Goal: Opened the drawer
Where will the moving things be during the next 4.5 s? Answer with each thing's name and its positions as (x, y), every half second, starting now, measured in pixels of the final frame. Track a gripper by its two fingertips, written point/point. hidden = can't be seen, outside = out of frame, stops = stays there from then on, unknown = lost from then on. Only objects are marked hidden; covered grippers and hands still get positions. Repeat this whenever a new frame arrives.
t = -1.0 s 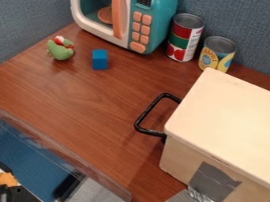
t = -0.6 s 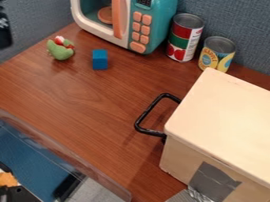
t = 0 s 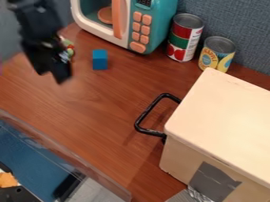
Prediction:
wooden drawer with red front and black handle: (206, 135) (206, 135) (206, 135) (206, 135) (206, 135) (194, 130) (173, 120) (149, 110) (142, 108) (141, 107)
black robot gripper: (41, 73)/(62, 82) (84, 98)/(107, 108) (116, 108)/(141, 119) (129, 112)/(151, 120) (138, 123)/(148, 125) (128, 116)/(136, 119) (105, 100)/(113, 104) (84, 88)/(91, 92) (74, 80)/(87, 88) (63, 56)/(86, 69)

